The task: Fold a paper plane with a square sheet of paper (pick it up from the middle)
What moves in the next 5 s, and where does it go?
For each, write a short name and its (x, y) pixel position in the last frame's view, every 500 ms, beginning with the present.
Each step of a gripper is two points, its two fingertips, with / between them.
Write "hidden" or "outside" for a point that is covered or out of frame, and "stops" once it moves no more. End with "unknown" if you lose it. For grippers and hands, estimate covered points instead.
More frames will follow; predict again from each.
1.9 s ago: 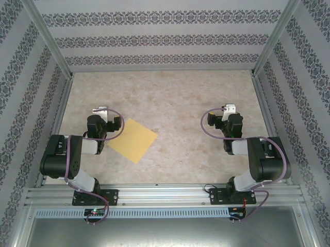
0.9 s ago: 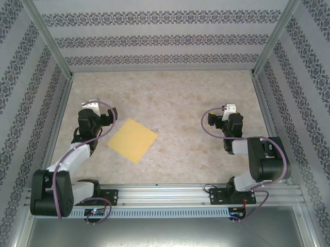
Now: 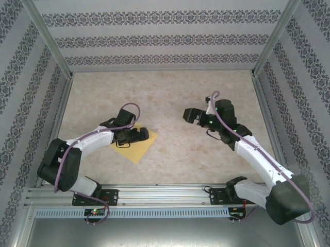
yellow paper sheet: (132, 140) (143, 139) (155, 137) (155, 137) (166, 137) (175, 137) (175, 137) (174, 137) (173, 137) stops
robot's left gripper: (130, 140)/(146, 137) (149, 140)/(166, 142) (146, 128)/(164, 131) (113, 131)/(131, 128) (115, 132)/(132, 129) (117, 131)/(134, 128) (118, 132)/(135, 129) stops
robot's right gripper: (185, 112)/(198, 116) (190, 126)/(205, 131) (178, 132)/(190, 135) (152, 133)/(163, 134) (166, 134)/(177, 137) (168, 129)/(184, 129) (167, 133)/(184, 131) (166, 137)/(183, 135) (166, 137)/(182, 135) (167, 136)/(180, 135) (165, 130)/(172, 130)

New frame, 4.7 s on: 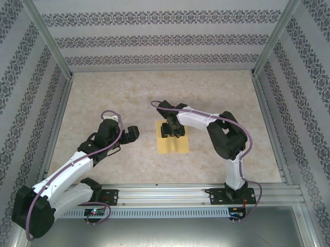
yellow paper sheet: (172, 137) (170, 137) (170, 137) (170, 137) (168, 134) (164, 132) (164, 135) (163, 137) (164, 139) stops
robot's left gripper: (119, 133)/(136, 130) (119, 133)/(136, 130) (119, 133)/(136, 131) (118, 134)/(135, 132) (118, 134)/(135, 132) (118, 135)/(135, 132) (124, 138)/(140, 136) (131, 139)/(146, 137) (133, 139)/(147, 137) stops
robot's right gripper: (167, 136)/(177, 135) (163, 127)/(176, 128) (162, 135)/(179, 133) (165, 135)/(176, 134) (167, 134)/(172, 134) (157, 125)/(161, 127) (159, 133)/(167, 137) (166, 135)/(176, 138) (165, 137)/(177, 139) stops

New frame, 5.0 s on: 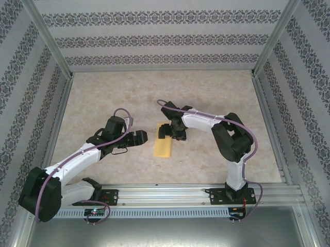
robot's left gripper: (134, 139)/(147, 137) (135, 138)/(145, 136) (141, 140)/(145, 139) (151, 135)/(151, 135) (155, 137)/(155, 137) (156, 138)/(156, 138) (158, 138)/(158, 138) (157, 139)/(158, 139) (157, 139)/(158, 139) (157, 139)/(158, 139) (153, 133)/(155, 132)

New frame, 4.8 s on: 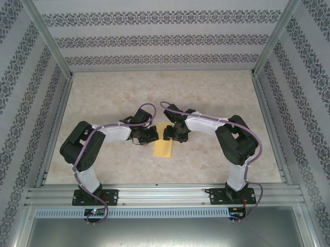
robot's left gripper: (157, 139)/(158, 139) (141, 129)/(144, 129) (140, 132)/(142, 132) (141, 134)/(143, 134) (144, 136)/(146, 136) (156, 135)/(156, 135) (158, 138)/(158, 138) stops
robot's right gripper: (168, 139)/(178, 140) (168, 139)/(178, 140) (167, 139)/(179, 140) (167, 139)/(179, 140) (167, 140)/(179, 140) (167, 140)/(179, 140) (167, 140)/(179, 140) (167, 140)/(179, 140) (167, 138)/(179, 139) (167, 134)/(167, 134) (168, 139)/(168, 139)

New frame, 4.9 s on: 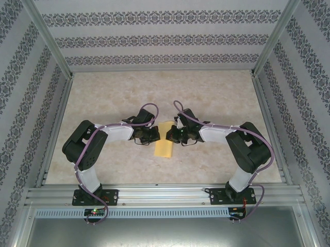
robot's right gripper: (167, 138)/(167, 138) (170, 142)/(170, 142) (170, 141)/(170, 141) (170, 146)/(171, 146) (169, 151)/(170, 151) (167, 151)/(168, 151) (168, 154)/(169, 154) (168, 157)/(168, 157) (168, 135)/(168, 135) (170, 141)/(171, 142) (170, 136)/(171, 136)

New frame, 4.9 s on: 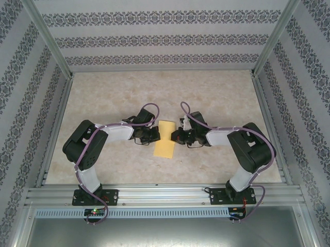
robot's right gripper: (170, 139)/(170, 139) (172, 137)/(172, 137) (170, 130)/(171, 130) (172, 134)/(173, 134) (172, 130)/(173, 130) (173, 125)/(173, 125) (173, 127)/(173, 128) (174, 123)/(174, 123) (174, 125)/(174, 125) (174, 125)/(174, 125) (174, 122)/(174, 123)

